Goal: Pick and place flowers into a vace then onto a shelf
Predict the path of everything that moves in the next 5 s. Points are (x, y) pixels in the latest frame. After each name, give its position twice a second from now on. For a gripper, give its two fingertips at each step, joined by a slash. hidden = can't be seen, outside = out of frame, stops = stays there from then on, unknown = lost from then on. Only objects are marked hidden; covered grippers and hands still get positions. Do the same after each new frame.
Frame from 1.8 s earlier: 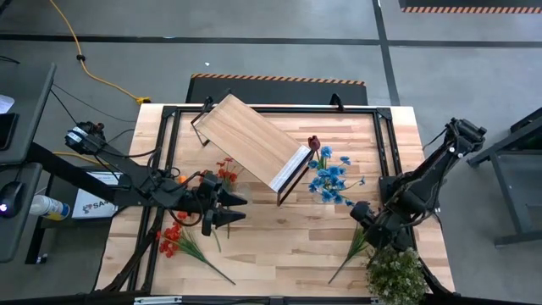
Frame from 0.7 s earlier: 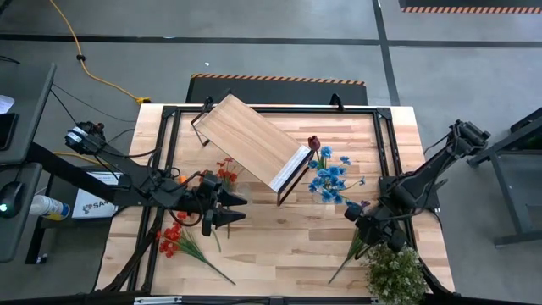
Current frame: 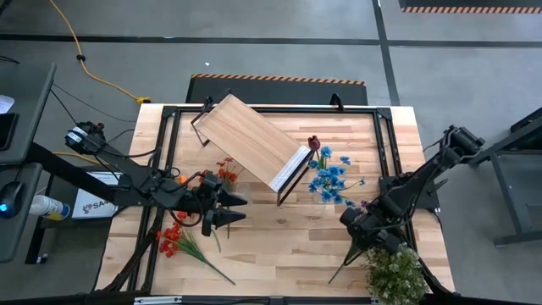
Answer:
purple flower bunch: (361, 231) (361, 231) (361, 231) (361, 231) (361, 231) (359, 229) (354, 221) (351, 214) (357, 214) (364, 216) (371, 220)
robot's right gripper: (365, 247)/(357, 242) (362, 244)/(355, 239) (363, 245)/(358, 242) (361, 245)/(355, 240) (361, 243)/(358, 241) (354, 238)/(354, 237) (349, 230)/(349, 229) (344, 222)/(344, 222) (349, 218)/(349, 217) (359, 223)/(359, 223) (361, 228)/(361, 228)

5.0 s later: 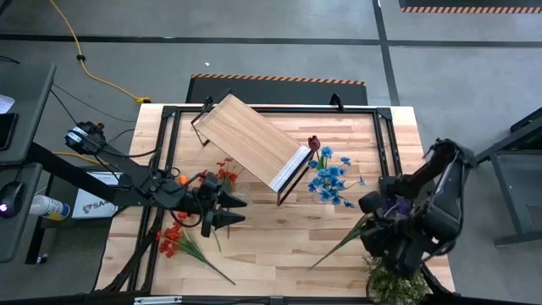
purple flower bunch: (372, 220) (344, 233) (315, 226) (297, 201) (285, 186) (277, 179) (271, 179) (269, 178) (268, 176) (266, 165) (259, 150)
robot's left gripper: (247, 205)/(245, 219) (245, 217)/(242, 226) (241, 230)/(235, 237) (239, 231)/(229, 238) (239, 231)/(229, 237) (241, 228)/(235, 234) (242, 227)/(238, 233) (241, 227)/(241, 228) (244, 224)/(243, 225) (246, 215)/(246, 216) (247, 197)/(246, 199)
robot's right gripper: (360, 229)/(360, 229) (333, 239)/(333, 239) (305, 234)/(305, 234) (288, 205)/(288, 205) (277, 190)/(277, 190) (270, 186)/(270, 186) (262, 188)/(262, 188) (260, 189)/(260, 189) (262, 187)/(261, 186) (271, 191)/(268, 189) (290, 182)/(291, 178)

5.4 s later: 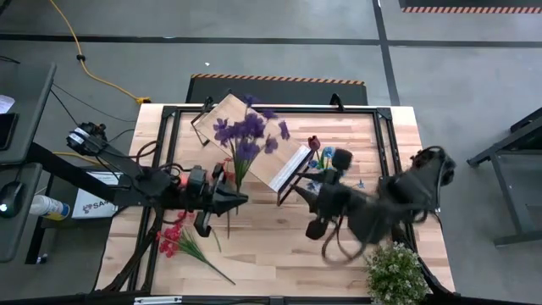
purple flower bunch: (247, 142) (280, 163) (287, 154) (287, 152) (297, 149) (344, 118) (405, 97) (399, 107) (391, 120) (376, 137) (368, 143)
robot's left gripper: (247, 198)/(246, 201) (272, 196)/(272, 199) (276, 191)/(276, 194) (276, 191)/(276, 195) (276, 191)/(276, 197) (276, 185)/(276, 208) (273, 176)/(277, 198) stops
robot's right gripper: (291, 182)/(295, 172) (270, 192)/(269, 181) (267, 186)/(266, 175) (266, 179)/(265, 174) (267, 176)/(267, 176) (311, 135)/(311, 135) (369, 116)/(369, 116) (374, 127)/(374, 127) (370, 138)/(370, 138) (353, 152)/(353, 152) (346, 160)/(346, 160)

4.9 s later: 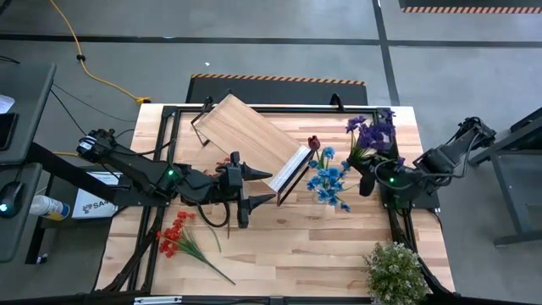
purple flower bunch: (368, 142) (364, 147) (361, 151) (358, 153) (354, 161) (351, 169) (347, 174) stops
robot's left gripper: (272, 174)/(276, 195) (272, 175)/(276, 195) (272, 175)/(276, 195) (272, 175)/(276, 195) (271, 175)/(276, 195) (271, 175)/(276, 196) (271, 175)/(276, 196) (271, 175)/(275, 196) (270, 176)/(275, 197) (268, 191)/(271, 209) (247, 215)/(255, 225)
robot's right gripper: (347, 159)/(347, 159) (344, 161)/(344, 161) (341, 163)/(341, 163) (340, 164)/(340, 164) (335, 169)/(336, 168) (333, 177)/(336, 173) (335, 183)/(338, 178) (344, 186)/(346, 181) (355, 195)/(355, 190) (367, 199)/(363, 195) (394, 190)/(385, 185)

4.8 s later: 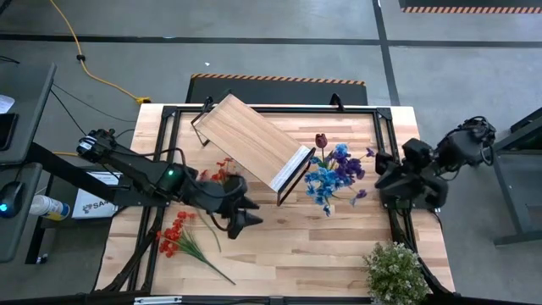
red flower bunch: (224, 186) (224, 186) (224, 186) (224, 186) (224, 186) (224, 186) (224, 186) (223, 186) (220, 186) (216, 186) (212, 185)
robot's left gripper: (259, 207)/(263, 221) (236, 215)/(248, 221) (223, 219)/(238, 223) (226, 221)/(241, 225) (220, 208)/(236, 212) (223, 211)/(238, 214) (221, 211)/(234, 213) (224, 211)/(228, 211) (224, 212)/(226, 212) (223, 216)/(225, 216) (213, 220)/(215, 220)
robot's right gripper: (380, 193)/(373, 188) (424, 186)/(412, 181) (442, 183)/(430, 176) (451, 183)/(438, 176) (446, 186)/(433, 180) (437, 187)/(425, 181) (423, 188)/(412, 181) (417, 191)/(406, 184) stops

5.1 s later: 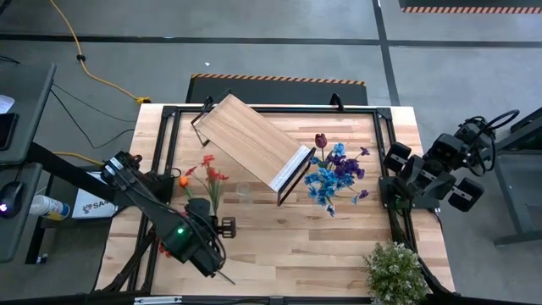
red flower bunch: (212, 185) (227, 170) (229, 160) (230, 153) (231, 156) (234, 156) (234, 152) (231, 148) (231, 152) (236, 153) (250, 179)
robot's left gripper: (215, 221)/(217, 220) (229, 210)/(231, 210) (237, 194)/(239, 194) (236, 183)/(238, 185) (237, 184)/(239, 186) (246, 184)/(248, 185) (243, 175)/(244, 176) (241, 170)/(243, 171) (242, 174)/(244, 175) (241, 175)/(245, 177) (241, 183)/(245, 186)
robot's right gripper: (421, 193)/(409, 187) (421, 193)/(409, 187) (420, 193)/(409, 186) (420, 192)/(408, 186) (420, 193)/(409, 186) (420, 193)/(408, 186) (414, 188)/(404, 181) (408, 182)/(398, 175) stops

